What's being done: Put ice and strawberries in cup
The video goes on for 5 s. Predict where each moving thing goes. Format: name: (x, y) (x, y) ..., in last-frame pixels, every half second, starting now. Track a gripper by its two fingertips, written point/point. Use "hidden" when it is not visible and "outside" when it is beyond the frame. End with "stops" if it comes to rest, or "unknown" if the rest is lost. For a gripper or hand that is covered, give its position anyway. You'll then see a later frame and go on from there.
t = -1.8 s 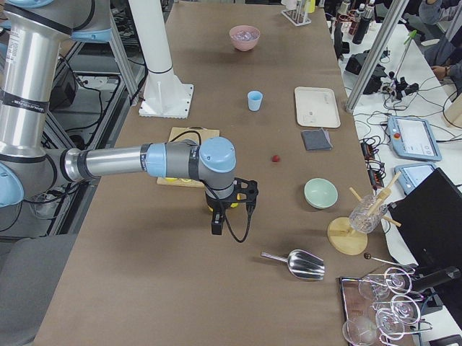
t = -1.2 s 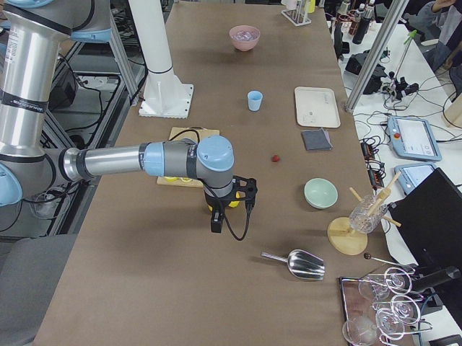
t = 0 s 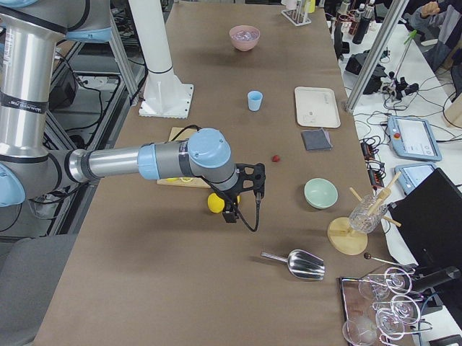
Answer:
robot's left gripper: outside outside outside (257, 5)/(253, 8) (255, 17)/(253, 21) (252, 26)/(250, 32) (248, 30)/(246, 36) (249, 31)/(247, 37) (251, 33)/(248, 39) (249, 35)/(247, 40) (248, 37)/(246, 41)
robot's right gripper: (238, 190)/(236, 217) (236, 195)/(236, 222) (235, 203)/(236, 230) (240, 190)/(238, 217) (244, 187)/(241, 212) stops

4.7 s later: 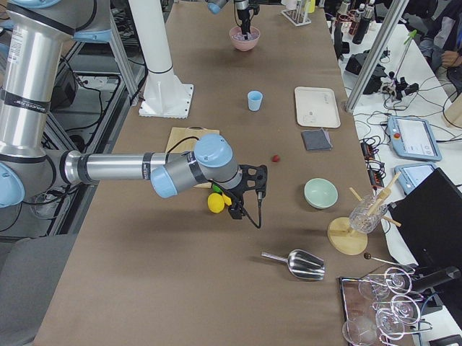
robot's left gripper: (248, 36)/(246, 41) (248, 38)/(246, 41) (248, 38)/(247, 40) (248, 37)/(247, 39) (254, 33)/(253, 34) (261, 41)/(261, 42) (261, 63)/(261, 64) (258, 81)/(258, 83) (258, 91)/(259, 93) (257, 92)/(257, 94) (253, 83)/(253, 88)

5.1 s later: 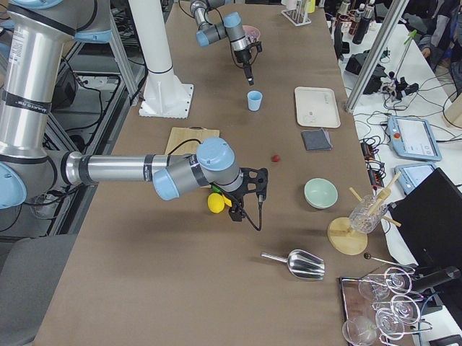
robot's left gripper: (252, 80)/(252, 85) (253, 49)/(252, 57) (259, 23)/(255, 32) (257, 15)/(252, 23) (254, 21)/(249, 28) (250, 30)/(245, 37) (247, 33)/(242, 40) (247, 35)/(242, 41) stops

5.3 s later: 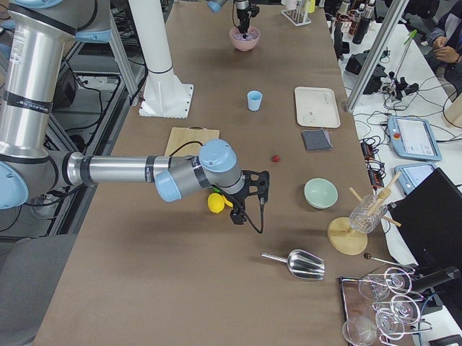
clear ice cube: (244, 36) (247, 33) (251, 30) (254, 31) (258, 42) (261, 53) (259, 72) (257, 87) (258, 92) hidden hidden
robot's left gripper: (245, 38)/(244, 40) (245, 38)/(244, 39) (248, 33)/(247, 35) (257, 26)/(256, 27) (264, 32)/(264, 32) (261, 56)/(261, 56) (258, 75)/(258, 75) (258, 87)/(258, 88) (258, 91)/(258, 91) (255, 90)/(254, 92) (255, 79)/(253, 83)

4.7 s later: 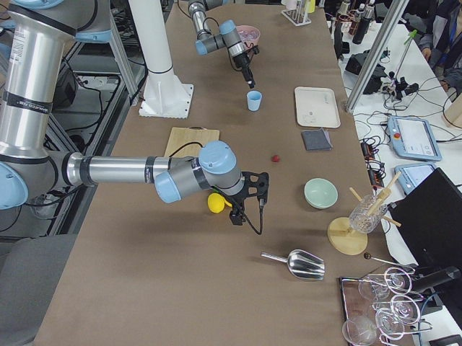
red strawberry: (276, 158) (276, 158) (276, 158) (276, 158) (276, 158) (276, 158) (276, 158) (276, 158) (276, 158) (278, 152) (281, 145)
robot's left gripper: (254, 86)/(253, 89) (257, 65)/(254, 70) (262, 29)/(257, 36) (260, 8)/(253, 12) (254, 3)/(248, 6) stops
robot's right gripper: (246, 195)/(243, 220) (247, 194)/(245, 219) (249, 192)/(246, 217) (255, 187)/(252, 211) (272, 166)/(270, 187) (277, 145)/(276, 162) (276, 149)/(275, 163) (274, 153)/(274, 166) (275, 155)/(274, 166) (275, 155)/(275, 164) (276, 155)/(276, 159)

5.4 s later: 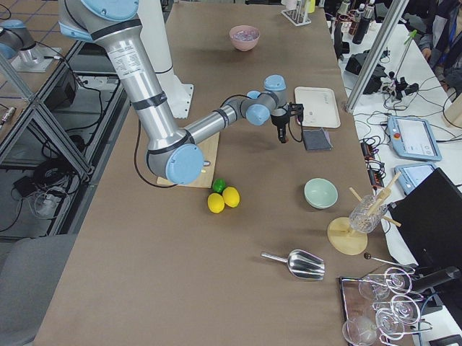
red strawberry: (284, 139) (274, 123) (263, 108) (253, 92) hidden hidden hidden hidden hidden hidden hidden
robot's right gripper: (284, 138)/(284, 143) (275, 107)/(275, 112) (261, 92)/(261, 96) (254, 90)/(254, 95) (254, 86)/(253, 96) (259, 88)/(260, 101) (270, 112)/(275, 126) (268, 156)/(276, 172) (246, 199)/(250, 219) (247, 222)/(244, 247) (240, 232)/(237, 258)

